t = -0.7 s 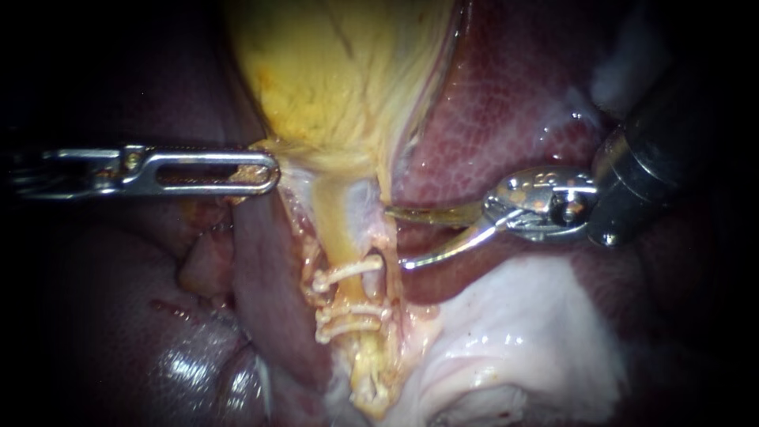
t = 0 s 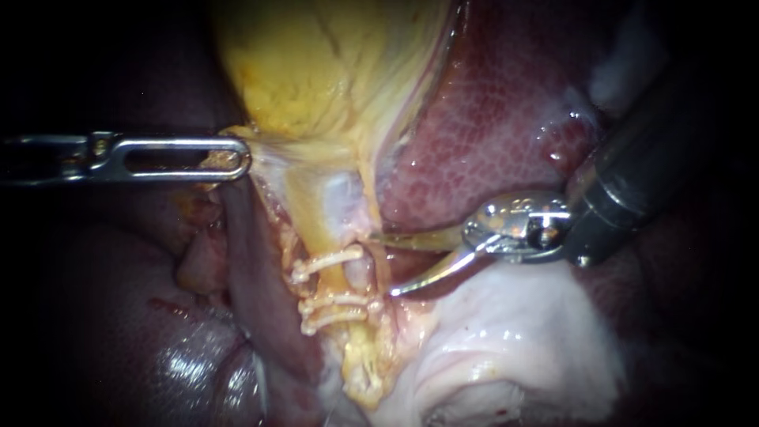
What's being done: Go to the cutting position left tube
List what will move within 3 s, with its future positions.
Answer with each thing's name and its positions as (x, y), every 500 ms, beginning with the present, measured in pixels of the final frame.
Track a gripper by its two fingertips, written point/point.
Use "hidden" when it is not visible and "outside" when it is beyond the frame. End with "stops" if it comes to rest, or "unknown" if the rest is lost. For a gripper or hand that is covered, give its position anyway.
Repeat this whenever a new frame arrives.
left gripper: (250, 155)/(248, 163) (245, 157)/(243, 164) (246, 161)/(244, 169) (249, 166)/(247, 173) (253, 166)/(250, 173) (266, 166)/(263, 173) (273, 167)/(271, 174)
right gripper: (369, 237)/(390, 293) (355, 271)/(367, 321) (345, 273)/(345, 317) (336, 268)/(323, 306) (318, 276)/(311, 321) (297, 287)/(298, 333) (275, 290)/(287, 335)

